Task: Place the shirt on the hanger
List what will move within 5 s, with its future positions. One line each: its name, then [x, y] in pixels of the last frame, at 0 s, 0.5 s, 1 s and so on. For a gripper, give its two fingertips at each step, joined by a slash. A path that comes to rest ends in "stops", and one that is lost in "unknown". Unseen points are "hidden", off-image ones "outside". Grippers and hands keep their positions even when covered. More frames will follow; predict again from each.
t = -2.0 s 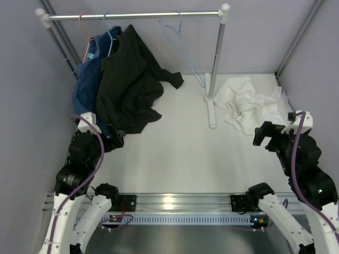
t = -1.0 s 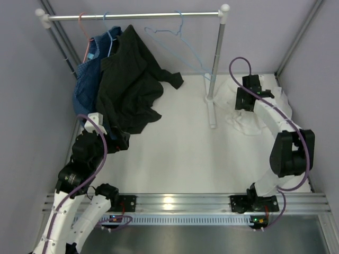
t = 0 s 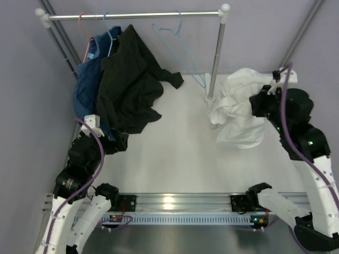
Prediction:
white shirt: [242, 108] [216, 147] [216, 148] [216, 148] [213, 148] [191, 146] [148, 144] [146, 155] [147, 153] [180, 136] [206, 149]
robot's left gripper: [108, 136]/[127, 134] [120, 134]/[137, 136] [159, 153]/[176, 156] [177, 159]/[191, 164] [188, 156]/[188, 156] [160, 108]/[160, 108] [169, 109]/[169, 109] [167, 120]/[167, 120] [166, 119]/[166, 119] [141, 100]/[141, 100] [184, 121]/[184, 121]
robot's right gripper: [251, 97]/[251, 97] [220, 135]/[220, 135] [222, 122]/[239, 127] [219, 132]/[236, 129] [217, 136]/[233, 133] [212, 131]/[226, 123] [206, 146]/[211, 133] [183, 160]/[188, 153] [181, 143]/[182, 143] [220, 82]/[221, 82] [213, 136]/[214, 136]

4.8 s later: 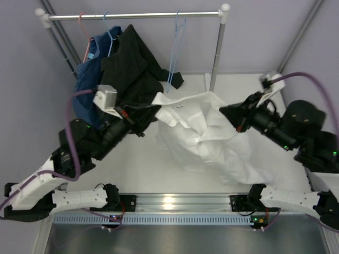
white shirt: [205, 138] [208, 167] [209, 173] [209, 173] [213, 169] [214, 169] [217, 175] [211, 162] [202, 156] [198, 160] [196, 163]
robot's left gripper: [161, 104]/[161, 104] [196, 145]/[196, 145] [194, 142]/[194, 142] [192, 145]/[192, 145] [166, 131]/[184, 138] [188, 137]/[196, 146] [208, 175]/[210, 180] [188, 145]/[188, 145] [153, 135]/[153, 135] [146, 121]/[146, 121] [153, 153]/[172, 152]
robot's right gripper: [220, 108]/[220, 107] [221, 144]/[223, 144] [204, 149]/[216, 138] [197, 143]/[199, 140] [227, 129]/[228, 129] [235, 150]/[235, 149] [227, 152]/[227, 151] [233, 147]/[233, 146] [226, 132]/[226, 132] [226, 116]/[226, 115] [210, 129]/[210, 129]

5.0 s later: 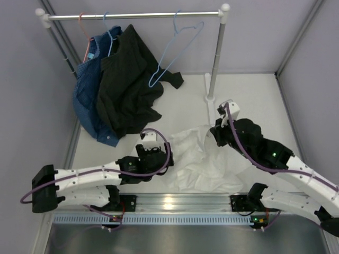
light blue wire hanger: [176, 49] [177, 49] [177, 49] [177, 49] [177, 48] [177, 48] [179, 49] [179, 49] [182, 49] [185, 50] [184, 50]
robot's left gripper: [153, 154]/[171, 153] [171, 138]/[190, 143] [181, 138]/[193, 142] [186, 135]/[194, 137] [189, 138]/[189, 138] [171, 145]/[171, 145] [162, 150]/[162, 150] [161, 158]/[161, 158] [163, 160]/[163, 160] stops
robot's right gripper: [211, 128]/[212, 128] [197, 133]/[197, 133] [197, 129]/[198, 129] [197, 129]/[197, 129] [197, 129]/[198, 128] [185, 123]/[203, 117] [161, 79]/[182, 80] [152, 59]/[173, 61] [166, 65]/[181, 64] [184, 66]/[186, 65] [187, 68]/[188, 68]

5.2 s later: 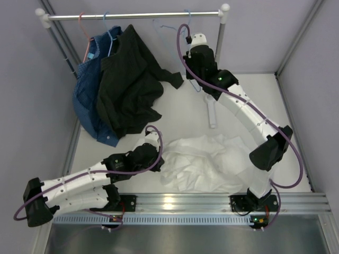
white shirt: [199, 163] [199, 163] [199, 163] [199, 163] [199, 163] [197, 161] [194, 159] stops
light blue wire hanger: [181, 50] [195, 50] [191, 50] [192, 51] [194, 43] [205, 61] [217, 90] [228, 140] [224, 144] [219, 141] [202, 142]
robot's left gripper: [163, 161]/[163, 161] [163, 161]/[163, 161] [163, 161]/[163, 161] [163, 161]/[163, 161] [163, 161]/[163, 161] [164, 156]/[164, 156] [171, 128]/[171, 128] [175, 125]/[175, 125] [178, 127]/[178, 127] [181, 128]/[181, 128] [178, 132]/[178, 132]
robot's right gripper: [189, 67]/[190, 67] [193, 65]/[194, 65] [194, 70]/[197, 69] [196, 69]/[197, 69] [199, 55]/[199, 55] [206, 62]/[206, 62] [228, 114]/[228, 114] [239, 155]/[239, 154] [234, 157]/[234, 157] [229, 152]/[229, 151] [208, 158]/[208, 158]

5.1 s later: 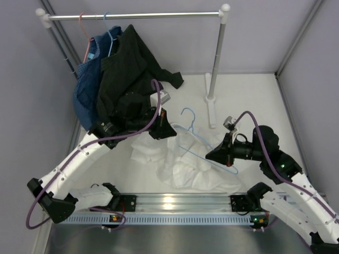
white shirt: [193, 158] [191, 156] [188, 157] [188, 159] [188, 160] [189, 160] [188, 159] [186, 160] [186, 161] [186, 163] [185, 164]
light blue wire hanger: [197, 143] [193, 143] [186, 142] [181, 140] [182, 138] [181, 138] [183, 137] [186, 141] [190, 145] [190, 150] [190, 151]
robot's left gripper: [176, 134]/[176, 134] [163, 123]/[163, 123] [159, 129]/[159, 129] [161, 137]/[161, 137] [165, 136]/[165, 136] [177, 139]/[177, 139] [169, 120]/[182, 139] [159, 109]/[170, 135] [172, 115]/[176, 139] [179, 130]/[177, 155] [180, 147]/[180, 149]
robot's right gripper: [206, 156]/[206, 156] [204, 154]/[204, 153] [198, 153]/[198, 153] [195, 148]/[195, 147] [193, 142]/[193, 142] [191, 145]/[191, 145] [193, 146]/[193, 146] [195, 144]/[196, 144] [201, 152]/[201, 151] [202, 157]/[202, 157] [202, 158]/[202, 158]

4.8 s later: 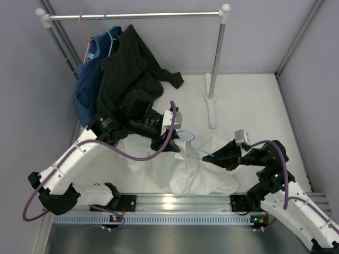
white shirt: [185, 164] [184, 164] [180, 161] [179, 159] [180, 159] [181, 159] [186, 157] [193, 151] [193, 146] [192, 146] [193, 154]
light blue wire hanger: [191, 151] [189, 147] [183, 132] [184, 126] [182, 126] [180, 127] [179, 128] [181, 126] [188, 117] [192, 116] [200, 134]
robot's left gripper: [181, 142]/[180, 151] [179, 147]/[179, 147] [173, 135]/[173, 135] [174, 128]/[174, 128] [173, 128]/[174, 129] [171, 126]/[172, 127] [168, 136]/[168, 136] [168, 130]/[168, 130] [182, 118]/[182, 118] [182, 117]/[182, 117] [192, 134]/[192, 135]
robot's right gripper: [202, 158]/[202, 158] [202, 165]/[204, 142] [222, 149]/[233, 138] [199, 157]/[208, 152] [198, 152]/[201, 150] [207, 143]/[208, 143] [222, 122]/[222, 122] [222, 122]/[223, 122] [193, 140]/[193, 140] [198, 143]/[206, 139] [224, 138]/[235, 125]

